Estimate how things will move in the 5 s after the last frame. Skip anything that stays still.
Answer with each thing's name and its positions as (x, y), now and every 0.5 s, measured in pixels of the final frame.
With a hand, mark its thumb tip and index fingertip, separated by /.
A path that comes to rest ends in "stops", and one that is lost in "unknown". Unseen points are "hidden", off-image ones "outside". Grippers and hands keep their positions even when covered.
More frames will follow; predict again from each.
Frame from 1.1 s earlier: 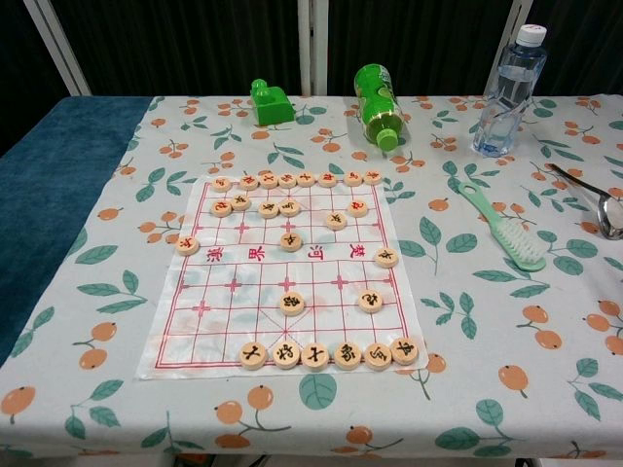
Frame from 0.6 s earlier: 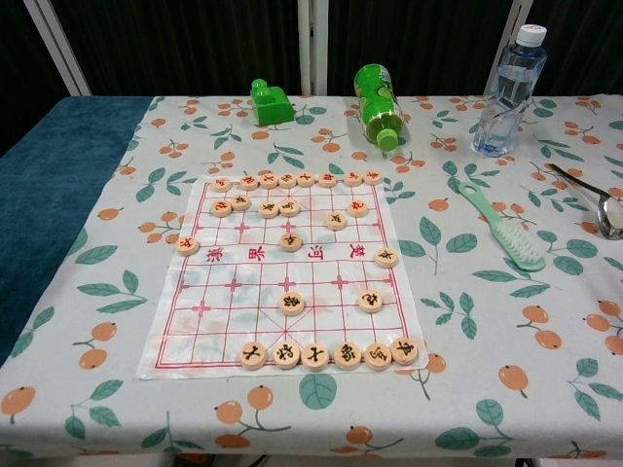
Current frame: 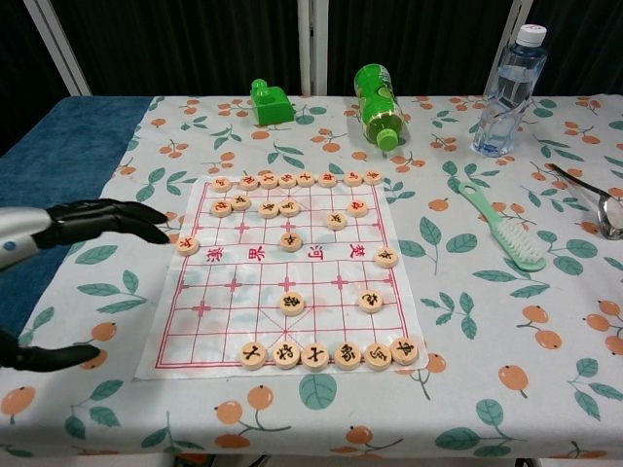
round wooden xiangqi piece with black advisor character: (253, 355) (253, 355) (253, 355) (253, 355) (253, 355) (253, 334) (282, 325) (290, 317) (294, 320) (299, 326) (301, 326)
left robot hand: (97, 351)/(166, 240) (187, 382)/(239, 306) (236, 379)/(273, 323) (244, 371)/(270, 332) (250, 372)/(267, 344) (251, 350)/(267, 322) (281, 341)/(296, 315) (289, 334)/(303, 309) (289, 334)/(306, 309) (280, 329)/(305, 296) (272, 320)/(303, 279)

